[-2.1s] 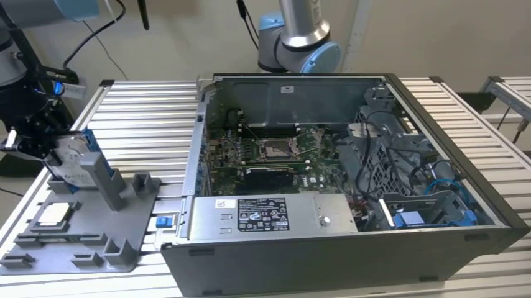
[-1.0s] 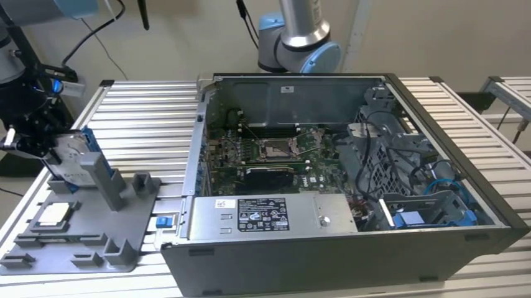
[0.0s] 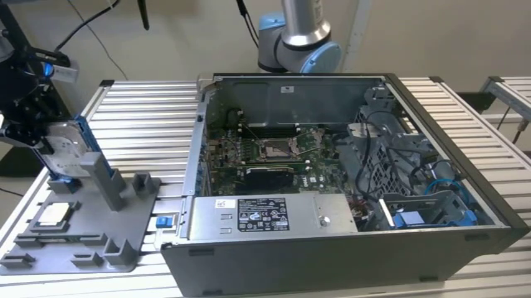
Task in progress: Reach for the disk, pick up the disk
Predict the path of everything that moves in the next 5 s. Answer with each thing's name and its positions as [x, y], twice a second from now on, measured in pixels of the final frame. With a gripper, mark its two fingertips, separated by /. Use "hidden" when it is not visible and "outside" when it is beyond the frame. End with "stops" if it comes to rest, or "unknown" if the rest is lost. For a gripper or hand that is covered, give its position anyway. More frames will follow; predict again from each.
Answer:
hard disk in blue caddy: [66, 149] [65, 147] [63, 145] [62, 143] [60, 142] [59, 140] [58, 139] stops
gripper: [52, 149]/[52, 149] [51, 146]/[51, 146] [49, 144]/[49, 144] [48, 142]/[48, 142] [47, 141]/[47, 141] [46, 139]/[46, 139] [45, 138]/[45, 138] stops

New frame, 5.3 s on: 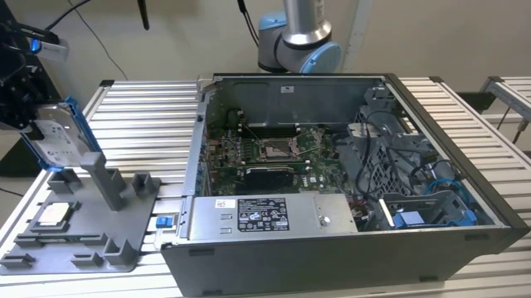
hard disk in blue caddy: [56, 135] [54, 131] [51, 127] [48, 122] [45, 118] [42, 112] [39, 107] [36, 103] [33, 99] [31, 94] [28, 90]
gripper: [42, 134]/[42, 134] [40, 131]/[40, 131] [36, 127]/[36, 127] [33, 121]/[33, 121] [30, 117]/[30, 117] [26, 112]/[26, 112] [23, 107]/[23, 107] [20, 103]/[20, 103] [17, 98]/[17, 98] [14, 94]/[14, 94] [11, 90]/[11, 90]

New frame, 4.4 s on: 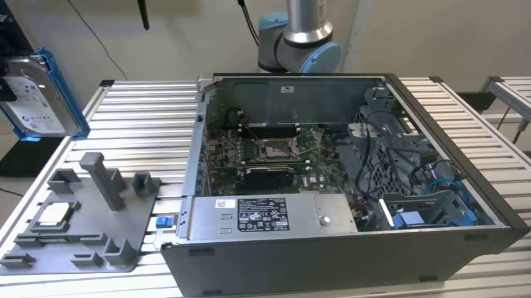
hard disk in blue caddy: [32, 95] [28, 91] [26, 87] [24, 84] [22, 80] [21, 78] [19, 75] [17, 71] [14, 66] [12, 62] [10, 58]
gripper: [14, 95]/[14, 95] [11, 91]/[11, 91] [9, 87]/[9, 87] [6, 84]/[6, 84] [4, 81]/[4, 81] [3, 78]/[3, 78] [0, 76]/[0, 76] outside outside outside outside

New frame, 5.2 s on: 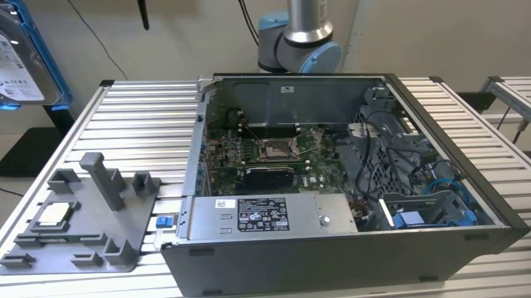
hard disk in blue caddy: [9, 56] [11, 55] [13, 54] [14, 53] [19, 53] [27, 53] [35, 53] [46, 53] [55, 53] [63, 52] [70, 52]
gripper: outside outside outside outside outside [6, 54]/[6, 54] [16, 54]/[16, 54] [27, 54]/[27, 54] [38, 54]/[38, 54] [47, 54]/[47, 54] [49, 54]/[49, 54]

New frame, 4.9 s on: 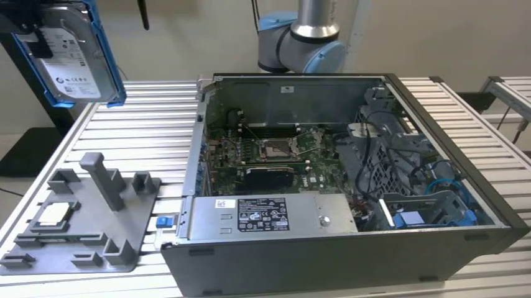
hard disk in blue caddy: [70, 52] [71, 52] [72, 52] [74, 52] [75, 52] [84, 52] [90, 52] [97, 52] [103, 52] [112, 52] [118, 52]
gripper: [49, 54]/[49, 54] [50, 54]/[50, 54] [50, 54]/[50, 54] [51, 54]/[51, 54] [56, 54]/[56, 54] [64, 53]/[64, 53] [72, 53]/[72, 53] [80, 53]/[80, 53] [87, 53]/[87, 53] [95, 53]/[95, 53] [101, 53]/[101, 53]

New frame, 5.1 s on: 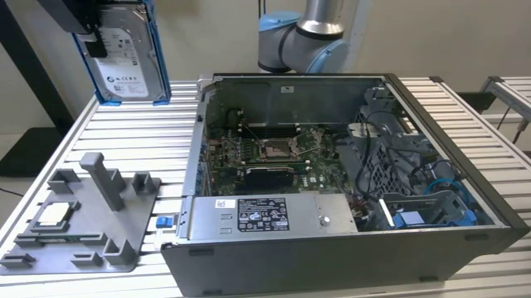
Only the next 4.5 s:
hard disk in blue caddy: [119, 52] [125, 52] [131, 52] [137, 52] [144, 52] [152, 52] [159, 52] [168, 52] stops
gripper: [102, 53]/[102, 53] [108, 53]/[108, 53] [114, 53]/[114, 53] [119, 53]/[119, 53] [126, 53]/[126, 53] [135, 53]/[135, 53] [143, 52]/[143, 52] [151, 52]/[151, 52] [154, 52]/[154, 52] [157, 52]/[157, 52]

